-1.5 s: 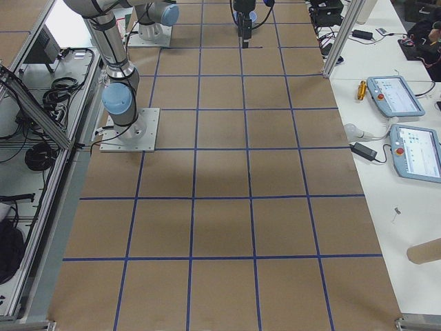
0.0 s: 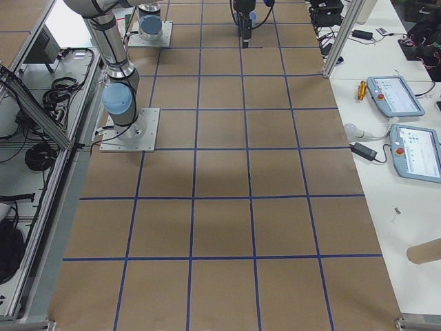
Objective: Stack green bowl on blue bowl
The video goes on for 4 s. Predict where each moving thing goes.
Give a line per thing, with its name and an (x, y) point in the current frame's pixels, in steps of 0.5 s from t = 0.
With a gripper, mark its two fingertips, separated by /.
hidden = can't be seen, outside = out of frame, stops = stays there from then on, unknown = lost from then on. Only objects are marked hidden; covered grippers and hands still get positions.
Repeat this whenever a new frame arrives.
robot's left gripper: outside (237, 6)/(236, 7) (231, 10)/(231, 10) (230, 12)/(226, 13) (236, 3)/(224, 6) outside outside outside outside

